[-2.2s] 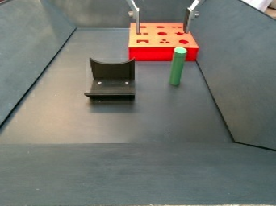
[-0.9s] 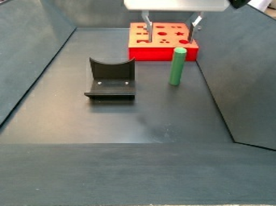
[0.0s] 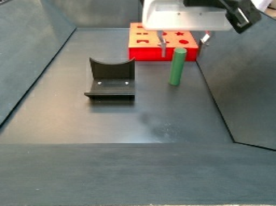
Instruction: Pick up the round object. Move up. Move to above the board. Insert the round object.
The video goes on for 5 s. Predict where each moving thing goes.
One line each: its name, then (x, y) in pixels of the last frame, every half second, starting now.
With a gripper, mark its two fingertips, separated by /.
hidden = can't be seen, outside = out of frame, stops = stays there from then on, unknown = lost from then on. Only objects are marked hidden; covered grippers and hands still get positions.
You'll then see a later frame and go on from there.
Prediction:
green cylinder: (178, 66) (178, 66) (181, 66) (184, 66) (183, 64) (185, 51) (180, 35) (174, 18) hidden hidden hidden
gripper: (165, 55)/(196, 55) (169, 58)/(200, 58) (177, 58)/(191, 58) (178, 57)/(192, 57) (176, 56)/(190, 56) (181, 40)/(195, 40) (173, 23)/(190, 24) (167, 0)/(185, 1) outside outside outside

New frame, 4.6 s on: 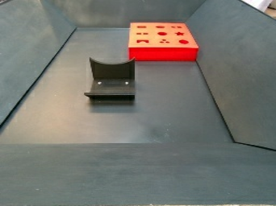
green cylinder: hidden hidden hidden hidden hidden (155, 2) (164, 11) (166, 15) (167, 16) (168, 18) (168, 18)
gripper: outside outside outside outside outside outside (160, 1)/(171, 2) (161, 6)/(172, 7) (162, 7)/(173, 8) (163, 8)/(174, 9) (164, 10)/(174, 10)

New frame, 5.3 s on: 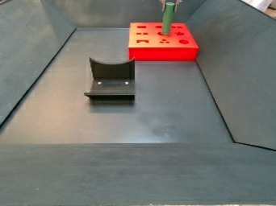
green cylinder: (168, 18) (167, 19) (166, 18) (165, 19) (164, 22) (164, 23) (164, 25) (165, 25) (165, 25) (163, 28) (162, 31)
gripper: (163, 10)/(174, 10) (163, 10)/(174, 11) (161, 10)/(172, 10) (160, 10)/(171, 11) (160, 13)/(170, 14) (160, 16)/(170, 17) (159, 18)/(170, 19) (160, 18)/(171, 19) (161, 17)/(171, 18) (158, 21)/(168, 22) (158, 25)/(168, 26)

